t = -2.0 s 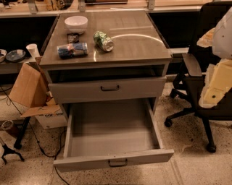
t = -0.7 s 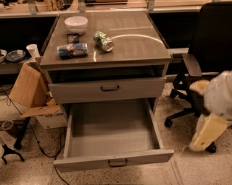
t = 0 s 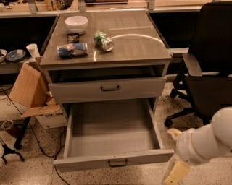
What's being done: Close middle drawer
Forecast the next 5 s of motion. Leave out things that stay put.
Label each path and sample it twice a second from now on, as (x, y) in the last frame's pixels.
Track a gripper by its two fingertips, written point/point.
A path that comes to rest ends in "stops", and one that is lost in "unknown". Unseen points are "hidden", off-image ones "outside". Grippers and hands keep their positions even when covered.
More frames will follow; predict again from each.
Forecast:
robot gripper: (166, 184)/(168, 131) (155, 183)/(162, 134) (148, 178)/(155, 133) (142, 172)/(148, 130) (136, 167)/(141, 126) (134, 162)/(139, 125) (137, 159)/(143, 125) (136, 158)/(144, 126) (136, 157)/(144, 128) (134, 157)/(142, 128) (132, 159)/(141, 126)

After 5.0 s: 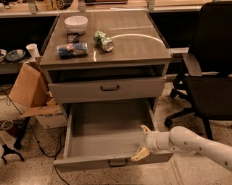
gray drawer with black handle: (112, 132) (112, 132) (112, 129) (112, 125) (111, 123) (111, 122) (111, 122) (111, 122) (111, 122) (111, 121) (111, 120)
robot gripper: (132, 159)/(141, 126) (130, 158)/(137, 127) (129, 154)/(134, 128) (128, 149)/(132, 129) (125, 147)/(130, 125) (123, 146)/(129, 120) (120, 146)/(127, 115) (121, 146)/(129, 112) (124, 145)/(132, 111) (125, 143)/(132, 114) (125, 142)/(129, 121)

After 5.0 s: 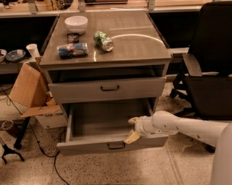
gray drawer with black handle: (111, 120) (110, 113) (110, 110) (110, 109) (110, 108) (110, 108) (110, 108) (110, 108) (110, 108) (110, 108) (110, 106)
robot gripper: (125, 142)/(129, 121) (125, 132)/(127, 122) (123, 130)/(126, 117) (120, 133)/(126, 109) (117, 135)/(126, 102) (120, 132)/(129, 104) (129, 125)/(134, 113) (133, 125)/(135, 120) (136, 126)/(138, 125) (137, 128)/(139, 125) (132, 130)/(134, 124)

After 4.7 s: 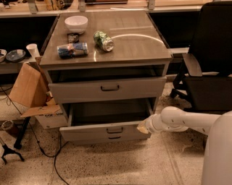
gray drawer with black handle: (110, 108) (110, 106) (110, 104) (109, 102) (109, 100) (109, 99) stops
robot gripper: (137, 128)/(139, 126) (130, 130)/(132, 124) (123, 133)/(126, 122) (118, 135)/(122, 119) (117, 135)/(123, 115) (117, 136)/(125, 111) (122, 132)/(129, 115) (129, 126)/(131, 121) (130, 123)/(129, 120) (129, 120)/(128, 118) (129, 120)/(128, 117)

